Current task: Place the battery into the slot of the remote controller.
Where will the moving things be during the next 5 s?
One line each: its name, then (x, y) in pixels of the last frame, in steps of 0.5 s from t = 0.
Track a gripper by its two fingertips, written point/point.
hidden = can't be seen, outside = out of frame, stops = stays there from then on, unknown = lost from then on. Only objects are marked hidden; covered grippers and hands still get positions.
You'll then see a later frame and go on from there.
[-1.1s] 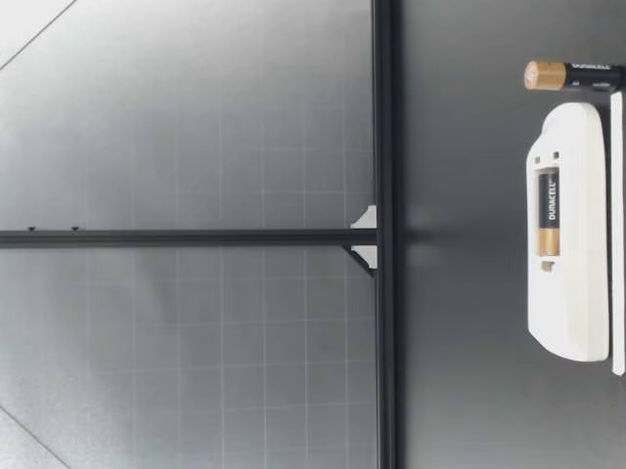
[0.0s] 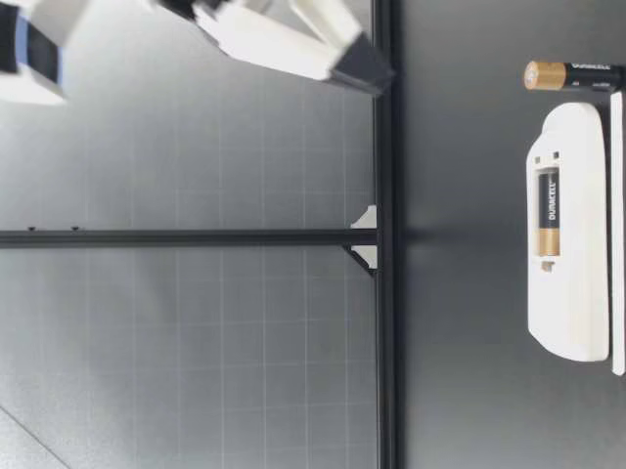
black and copper AA battery: (574, 77) (574, 77) (574, 78) (573, 80) (543, 114) (491, 170) (508, 192) (524, 198) (544, 205) (552, 203) (555, 200)
right gripper: (392, 80)/(379, 91) (506, 72)/(477, 88) (542, 73)/(514, 89) (559, 77)/(535, 90) (538, 110)/(514, 118) (490, 162)/(464, 165) (504, 181)/(477, 183) (523, 187)/(495, 190) (550, 189)/(521, 196) (520, 195)/(497, 200) (489, 181)/(473, 184)
left gripper: outside outside outside outside outside (453, 340)/(443, 335) (526, 323)/(515, 316) (552, 315)/(541, 305) stops

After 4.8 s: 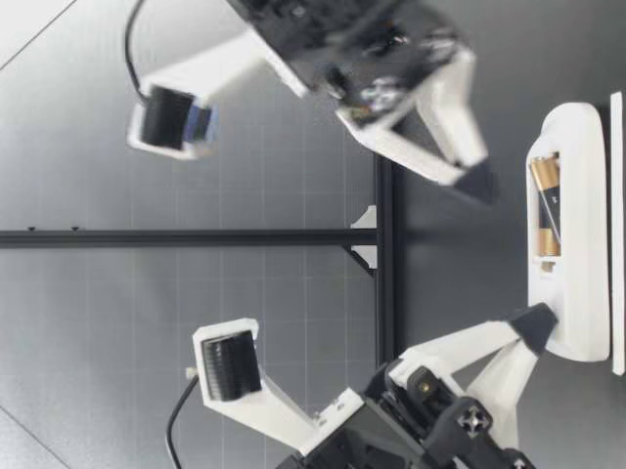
right gripper: (493, 199)/(475, 201) (483, 152)/(468, 159) (512, 145)/(496, 150) (537, 168)/(523, 172) (510, 132)/(498, 137) (482, 96)/(472, 103) (463, 89)/(454, 96) (357, 140)/(348, 145) (309, 163)/(300, 169) (313, 175)/(303, 181) (324, 187)/(314, 193)
left gripper: (555, 315)/(543, 306) (555, 317)/(543, 307) (555, 318)/(543, 308) (555, 318)/(543, 308) (553, 260)/(541, 252) (551, 203)/(540, 197) (550, 192)/(540, 187) (371, 258)/(359, 252) (298, 295)/(284, 287) (285, 302)/(271, 294) (277, 304)/(264, 297)

